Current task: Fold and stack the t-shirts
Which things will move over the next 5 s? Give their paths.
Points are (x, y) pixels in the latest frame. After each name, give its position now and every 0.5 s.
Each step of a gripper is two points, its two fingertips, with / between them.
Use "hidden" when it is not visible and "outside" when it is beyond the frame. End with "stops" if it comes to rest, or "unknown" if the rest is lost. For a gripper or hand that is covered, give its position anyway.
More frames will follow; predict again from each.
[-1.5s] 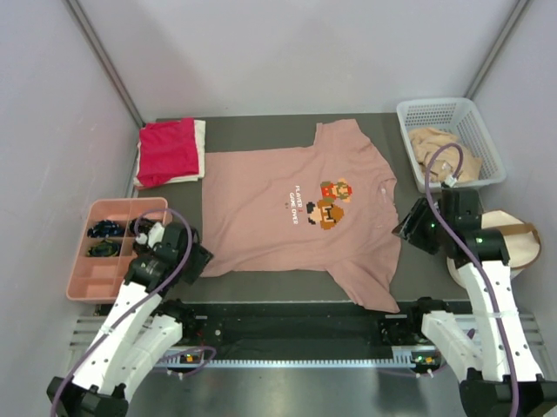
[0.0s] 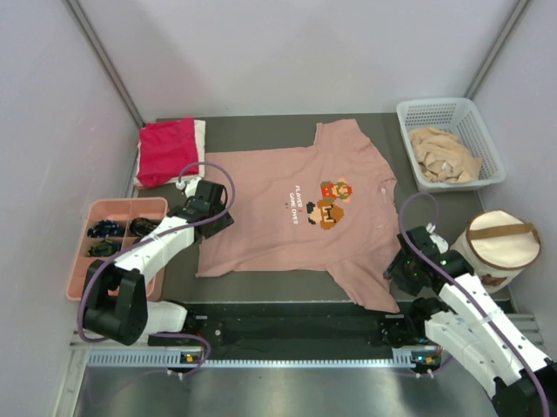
robot's left gripper: (216, 229)/(228, 221) (216, 228)/(227, 222) (215, 228)/(226, 222) (216, 236)/(229, 229) (211, 236)/(236, 222) (211, 236)/(236, 222) (211, 236)/(236, 222) (210, 235)/(235, 222) (209, 228)/(235, 216) (208, 220)/(234, 209) (206, 222)/(233, 212)
robot's right gripper: (387, 277)/(399, 286) (383, 275)/(394, 283) (384, 277)/(386, 279) (385, 278)/(385, 278) (387, 279)/(387, 279) (393, 285)/(393, 285) (397, 288)/(398, 288) (396, 252)/(414, 267) (365, 199)/(389, 206) (350, 158)/(374, 159) (358, 146)/(381, 147)

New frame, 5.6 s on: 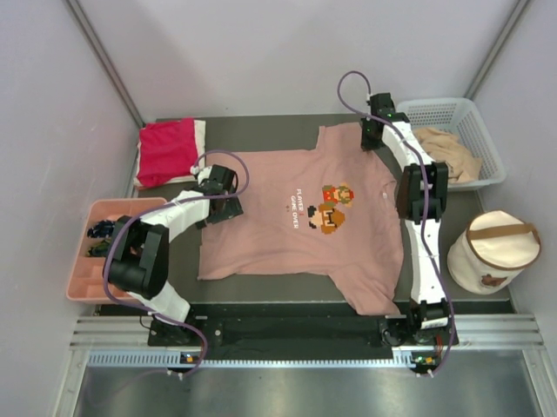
pink printed t-shirt: (308, 216) (312, 214) (316, 211) (319, 208) stops
robot's left gripper: (205, 224)/(232, 215) (204, 225)/(231, 215) (203, 226)/(229, 217) (203, 224)/(230, 216) (204, 224)/(230, 215) (202, 221)/(229, 212) (199, 219)/(226, 208) (193, 239)/(221, 228) (196, 243)/(224, 231) (196, 247)/(224, 235) (197, 248)/(224, 236)
robot's right gripper: (364, 150)/(365, 150) (372, 146)/(372, 146) (380, 144)/(380, 144) (379, 134)/(379, 134) (367, 128)/(387, 133) (361, 113)/(385, 119) (351, 133)/(380, 138) (382, 225)/(410, 241) (384, 267)/(408, 287) (385, 276)/(404, 293) (386, 276)/(408, 290)

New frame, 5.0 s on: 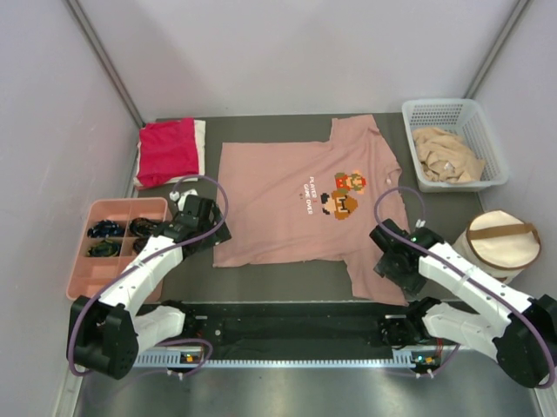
robot's right gripper: (386, 276)/(408, 290) (382, 278)/(403, 291) (376, 279)/(395, 290) (370, 276)/(391, 285) (352, 270)/(375, 275) (352, 260)/(375, 269) (361, 285)/(383, 294) (367, 294)/(383, 303) (373, 299)/(382, 304) (374, 304)/(377, 305) (371, 297)/(380, 302)

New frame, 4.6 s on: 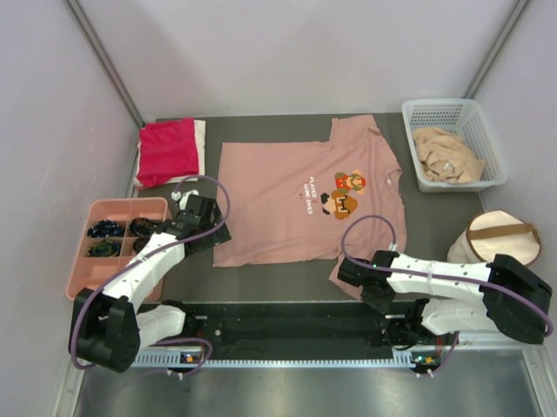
robot's left gripper: (196, 249)/(223, 237) (196, 249)/(223, 237) (196, 249)/(223, 237) (196, 249)/(223, 237) (195, 249)/(223, 238) (195, 249)/(223, 238) (195, 250)/(223, 239) (195, 250)/(223, 239) (195, 250)/(223, 239) (197, 251)/(225, 239) (204, 269)/(227, 255)
robot's right gripper: (373, 303)/(378, 306) (371, 296)/(380, 302) (369, 297)/(384, 305) (369, 296)/(387, 306) (368, 296)/(386, 306) (368, 296)/(386, 307) (366, 294)/(385, 305) (357, 289)/(372, 297) (347, 284)/(349, 285) stops

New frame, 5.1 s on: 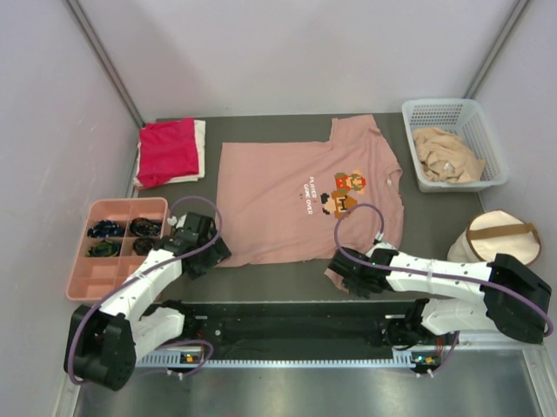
pink printed t-shirt: (315, 202) (315, 202) (315, 202) (315, 202) (316, 202) (316, 200) (315, 198) (313, 192) stops
robot's left gripper: (205, 271)/(227, 257) (212, 272)/(224, 263) (215, 270)/(221, 265) (218, 267)/(218, 267) (214, 248)/(214, 248) (213, 253)/(213, 253) (213, 253)/(213, 253) (213, 253)/(213, 253) (214, 252)/(214, 252) (217, 237)/(217, 237) (217, 224)/(217, 224)
robot's right gripper: (350, 286)/(350, 286) (350, 286)/(350, 286) (350, 286)/(350, 286) (352, 287)/(352, 287) (372, 281)/(372, 281) (385, 264)/(385, 265) (388, 247)/(389, 247) (409, 224)/(409, 224) (428, 229)/(428, 229) (423, 232)/(423, 232) (420, 217)/(420, 217)

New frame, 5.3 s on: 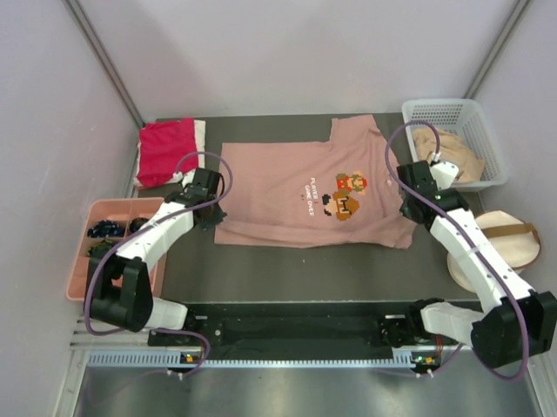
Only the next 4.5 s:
robot's left gripper: (216, 222)/(216, 222) (209, 218)/(209, 218) (214, 207)/(214, 207) (216, 202)/(216, 202) (211, 202)/(211, 202) (213, 203)/(213, 203) (202, 200)/(226, 186) (203, 217)/(227, 202) (204, 220)/(228, 205) (204, 222)/(228, 207)
robot's right gripper: (417, 212)/(417, 212) (412, 196)/(412, 196) (408, 181)/(408, 181) (405, 176)/(405, 176) (401, 173)/(401, 173) (399, 172)/(399, 172) (384, 151)/(408, 157) (368, 180)/(387, 186) (365, 197)/(380, 202) (369, 199)/(381, 203)

